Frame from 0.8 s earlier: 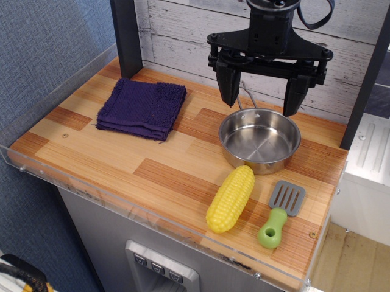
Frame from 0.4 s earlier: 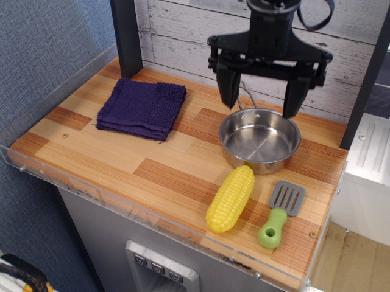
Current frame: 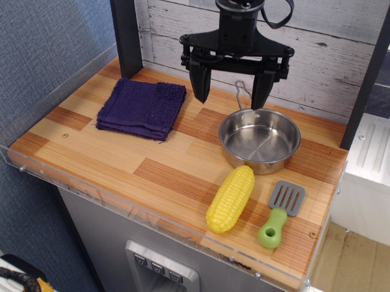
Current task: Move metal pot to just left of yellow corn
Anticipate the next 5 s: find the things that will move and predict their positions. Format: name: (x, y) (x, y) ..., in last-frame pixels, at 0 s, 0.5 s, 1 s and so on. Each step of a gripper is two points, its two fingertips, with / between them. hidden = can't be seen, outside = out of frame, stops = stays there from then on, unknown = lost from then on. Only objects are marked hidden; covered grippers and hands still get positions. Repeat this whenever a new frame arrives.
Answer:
metal pot: (260, 139) (264, 138) (268, 136) (270, 134) (277, 146) (291, 136) (262, 106) (208, 103) (163, 129) (132, 154) (139, 161)
gray spatula with green handle: (280, 214) (280, 214) (280, 214) (280, 214) (284, 216) (287, 219) stops
black robot gripper: (203, 103)/(255, 110) (210, 119)/(260, 126) (217, 135)/(264, 142) (222, 147)/(262, 153) (228, 151)/(249, 154) (240, 137)/(253, 137) (210, 111)/(222, 111) (158, 110)/(170, 109) (114, 134)/(126, 133) (83, 159)/(95, 158) (93, 173)/(105, 171)

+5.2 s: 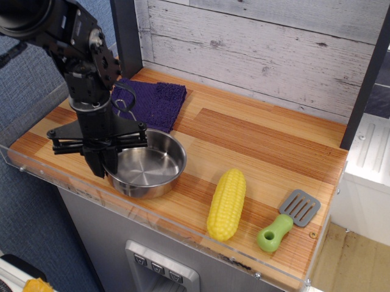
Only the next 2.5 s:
metal pot: (145, 162) (147, 168) stops
black robot gripper: (101, 178)/(112, 175) (101, 187)/(115, 182) (87, 186)/(126, 182) (106, 149)/(147, 149) (125, 112)/(169, 116) (141, 83)/(186, 89)

